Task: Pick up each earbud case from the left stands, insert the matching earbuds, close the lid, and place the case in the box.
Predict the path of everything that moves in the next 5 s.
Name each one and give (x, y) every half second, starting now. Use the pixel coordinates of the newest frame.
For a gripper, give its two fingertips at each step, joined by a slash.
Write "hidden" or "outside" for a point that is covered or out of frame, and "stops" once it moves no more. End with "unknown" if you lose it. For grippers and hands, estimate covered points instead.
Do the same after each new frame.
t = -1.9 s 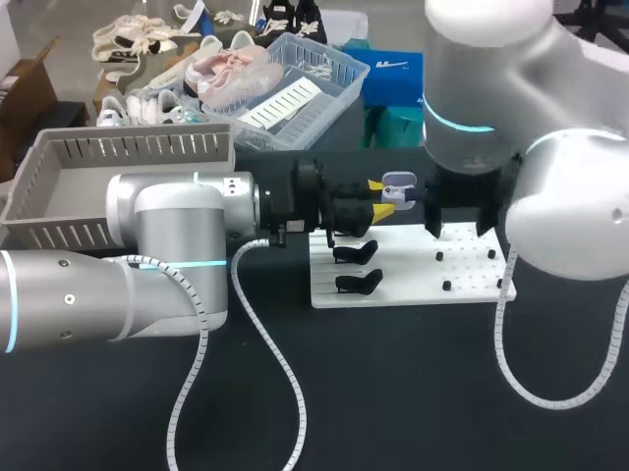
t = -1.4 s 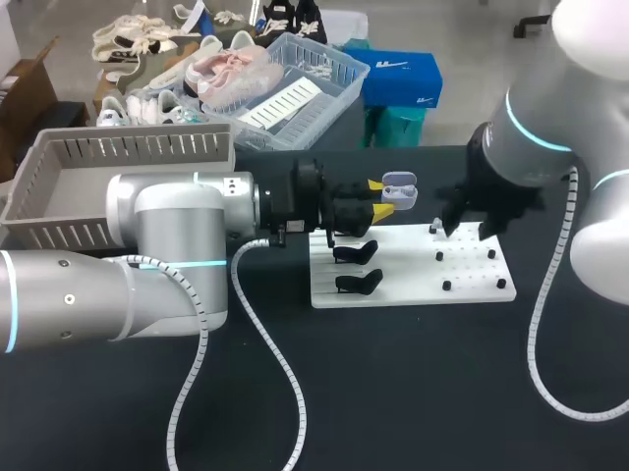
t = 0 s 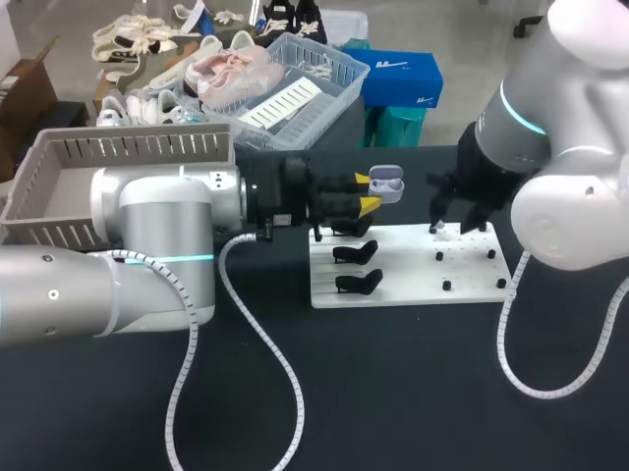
lavender earbud: (437, 225) (437, 225) (437, 225) (437, 225) (437, 225) (437, 225) (437, 225) (438, 223) (442, 220) (456, 234) (469, 261)
robot's right gripper: (437, 223)/(461, 229) (434, 226)/(458, 232) (433, 226)/(458, 232) (431, 226)/(454, 232) (431, 225)/(448, 231) (433, 227)/(447, 231) (434, 228)/(443, 231) (433, 226)/(441, 228) (438, 220)/(447, 223) (448, 237)/(458, 237) (467, 268)/(477, 267)

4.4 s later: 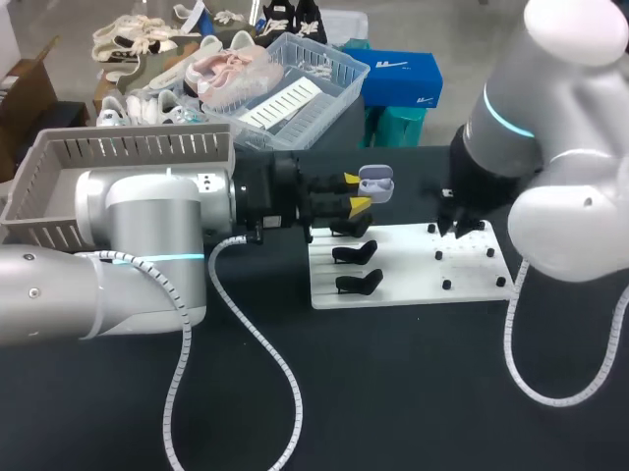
lavender earbud: (453, 229) (466, 256) hidden hidden hidden hidden hidden hidden hidden (374, 184) (372, 185)
robot's right gripper: (446, 231)/(455, 233) (464, 263)/(474, 262) (458, 258)/(468, 255) (433, 225)/(442, 222) (402, 199)/(411, 196) (381, 186)/(391, 183) (374, 185)/(383, 180) (371, 181)/(380, 177) (369, 183)/(378, 179) stops

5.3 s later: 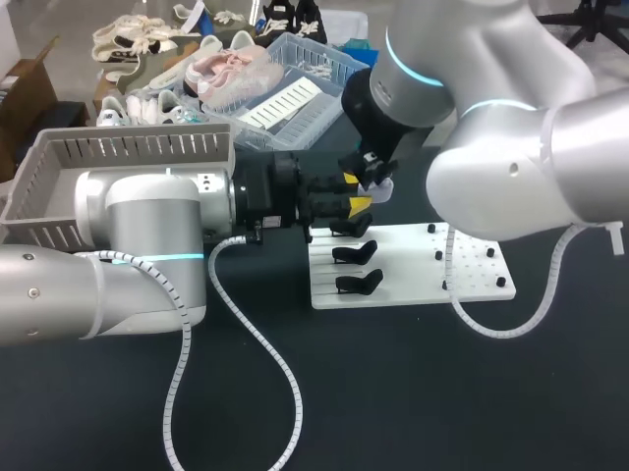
robot's right gripper: (366, 184)/(374, 179) (365, 183)/(374, 179) (365, 183)/(373, 179) (366, 182)/(375, 178) (365, 183)/(376, 178) (364, 183)/(376, 178) (364, 183)/(378, 177) (365, 169)/(380, 162) (379, 147)/(395, 142) (377, 156)/(392, 151) (375, 163)/(391, 158)

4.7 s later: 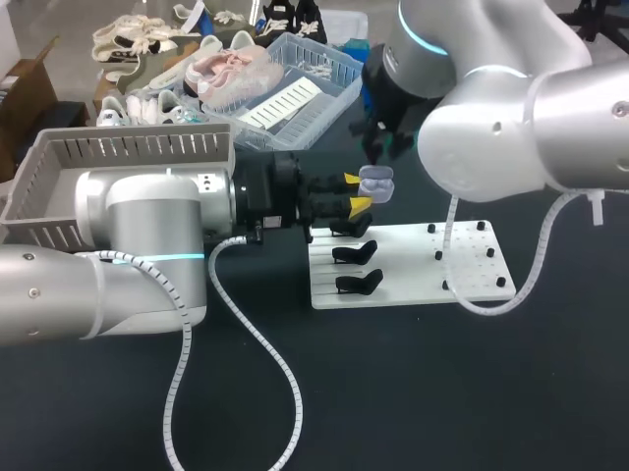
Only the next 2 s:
lavender earbud case: (375, 184) (376, 187) (375, 189) (314, 183) (253, 177)
robot's left gripper: (367, 187)/(370, 201) (367, 189)/(370, 202) (366, 188)/(370, 201) (325, 171)/(329, 184) (246, 174)/(251, 187)
robot's right gripper: (375, 160)/(391, 155) (376, 165)/(391, 160) (378, 167)/(394, 163) (391, 174)/(407, 170) (400, 182)/(416, 178)

